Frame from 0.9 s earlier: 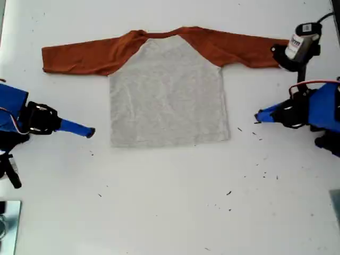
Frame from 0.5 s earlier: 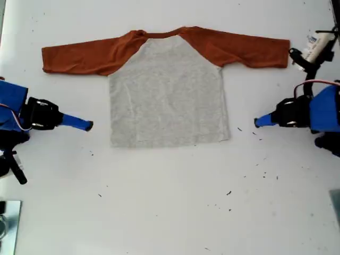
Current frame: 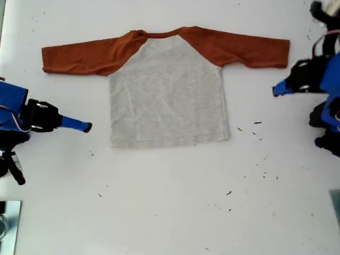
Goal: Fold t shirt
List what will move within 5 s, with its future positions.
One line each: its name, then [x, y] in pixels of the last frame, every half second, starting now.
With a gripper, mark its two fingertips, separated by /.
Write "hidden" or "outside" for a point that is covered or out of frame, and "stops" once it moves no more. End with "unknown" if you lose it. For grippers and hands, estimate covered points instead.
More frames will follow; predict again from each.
gray shirt with rust-orange sleeves: [167, 83] [167, 83] [168, 83] [173, 83] [172, 81] [160, 87] stops
left gripper: [91, 126]/[87, 130] [91, 126]/[87, 130] [91, 126]/[87, 130] [91, 125]/[87, 129] [91, 125]/[87, 129] [91, 126]/[87, 129] [91, 128]/[87, 132] [88, 114]/[81, 122] [80, 84]/[67, 99] [72, 54]/[54, 75] [89, 58]/[69, 74]
right gripper: [274, 92]/[274, 89] [273, 24]/[305, 27] [272, 47]/[299, 49] [282, 50]/[285, 51] [260, 42]/[265, 41] [175, 104]/[189, 87] [228, 110]/[234, 103] [256, 112]/[258, 111] stops

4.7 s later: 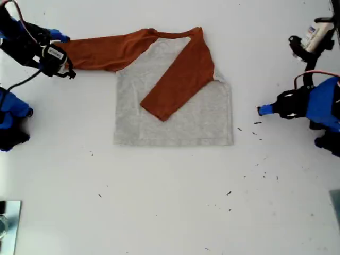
gray shirt with rust-orange sleeves: [160, 87] [164, 89] [168, 92] [171, 94] [171, 94] [171, 94] [171, 94] [171, 94] [170, 96] [168, 101] [165, 105]
left gripper: [69, 39]/[48, 64] [106, 74]/[88, 83] [144, 109]/[128, 103] [164, 128]/[153, 116] [113, 104]/[110, 107] [91, 107]/[88, 110] [116, 124]/[112, 127] [124, 131]/[121, 134] [117, 113]/[112, 119] [109, 84]/[99, 96] [101, 55]/[87, 73]
right gripper: [258, 112]/[259, 110] [258, 112]/[259, 110] [258, 112]/[259, 110] [258, 112]/[259, 110] [258, 112]/[259, 110] [253, 110]/[254, 108] [221, 120]/[220, 117] [210, 127]/[210, 125] [212, 109]/[218, 109] [214, 80]/[227, 85] [215, 51]/[237, 61]

